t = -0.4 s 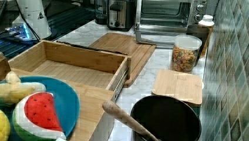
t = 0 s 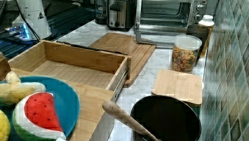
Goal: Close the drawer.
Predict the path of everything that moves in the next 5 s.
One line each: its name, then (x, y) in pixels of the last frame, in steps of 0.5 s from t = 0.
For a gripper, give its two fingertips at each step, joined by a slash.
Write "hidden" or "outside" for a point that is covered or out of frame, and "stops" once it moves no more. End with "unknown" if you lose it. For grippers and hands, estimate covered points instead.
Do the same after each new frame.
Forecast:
wooden drawer with black handle: (72, 69) (72, 69) (72, 69) (72, 69) (72, 69) (72, 69) (68, 72) (62, 78) (51, 91) (39, 105) (37, 107)
black robot gripper: outside outside outside outside outside (99, 48)/(101, 48) (93, 51)/(96, 51) (86, 56)/(88, 56) (76, 68)/(79, 68) (67, 79)/(71, 80) (65, 81)/(69, 82)

